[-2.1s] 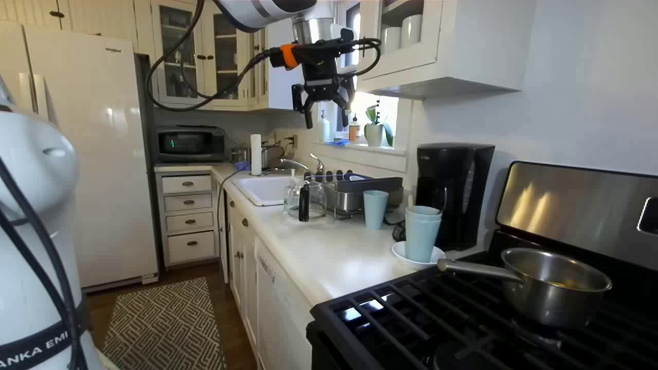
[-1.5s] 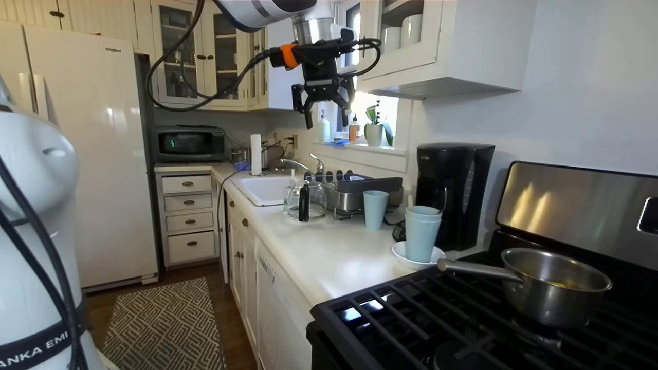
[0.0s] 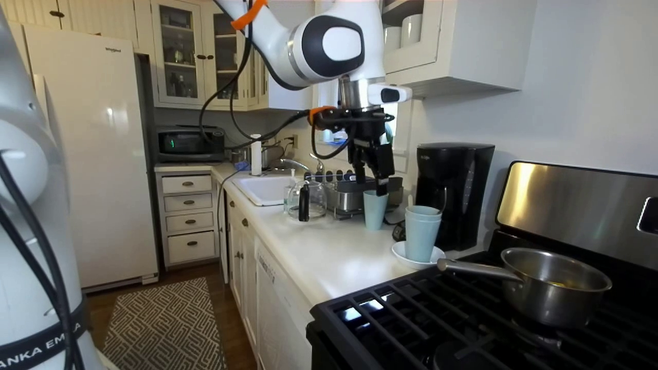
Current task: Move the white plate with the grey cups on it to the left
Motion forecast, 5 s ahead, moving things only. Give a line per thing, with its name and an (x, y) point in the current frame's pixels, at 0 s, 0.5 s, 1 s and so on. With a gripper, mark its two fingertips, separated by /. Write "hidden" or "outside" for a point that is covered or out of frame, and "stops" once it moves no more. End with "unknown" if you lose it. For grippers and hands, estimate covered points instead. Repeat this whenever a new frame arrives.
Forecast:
gripper: (382, 195)/(363, 185) (364, 229)/(360, 208) (364, 237)/(362, 213) (357, 249)/(361, 224) (361, 251)/(373, 225) (380, 258)/(389, 230) (380, 260)/(389, 232) (386, 266)/(397, 238) (399, 265)/(407, 247) (407, 267)/(413, 255) (410, 268)/(412, 265)

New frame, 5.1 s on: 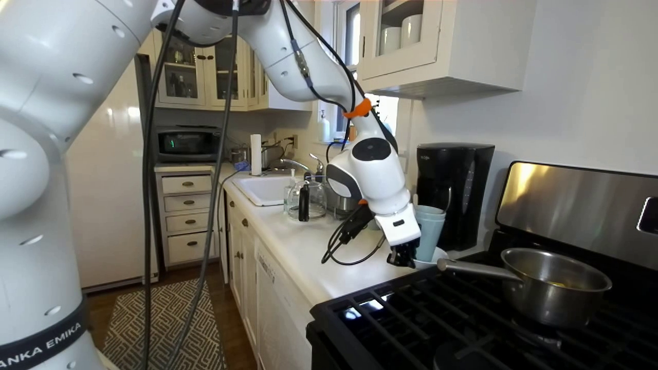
white plate: (422, 256) (415, 253) (408, 251) (388, 241) (362, 230) (337, 223) (334, 224) stops
stacked grey-blue cups: (427, 233) (419, 230) (412, 227) (391, 218) hidden hidden hidden hidden hidden hidden hidden
gripper: (411, 266)/(412, 264) (411, 266)/(412, 264) (402, 264)/(403, 262) (380, 253)/(381, 251) (349, 241)/(350, 238) (332, 233)/(332, 231) (332, 234)/(332, 232) (325, 238)/(325, 236) (326, 230)/(326, 228) (330, 230)/(330, 228) (331, 234)/(331, 232)

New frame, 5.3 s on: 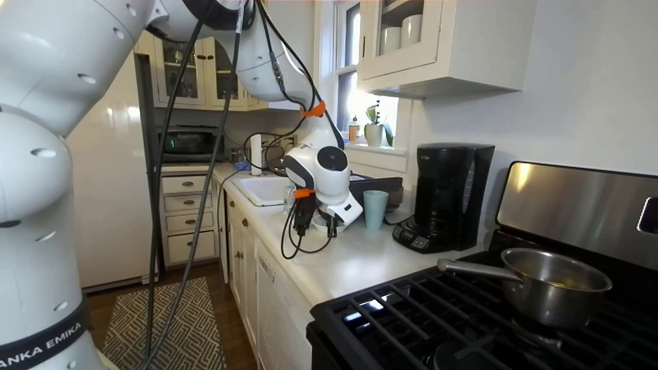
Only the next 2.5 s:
gripper: (331, 233)/(331, 230) (332, 235)/(332, 220) (337, 230)/(336, 215) (337, 226)/(337, 214) (332, 219)/(331, 203) (314, 192)/(302, 173)

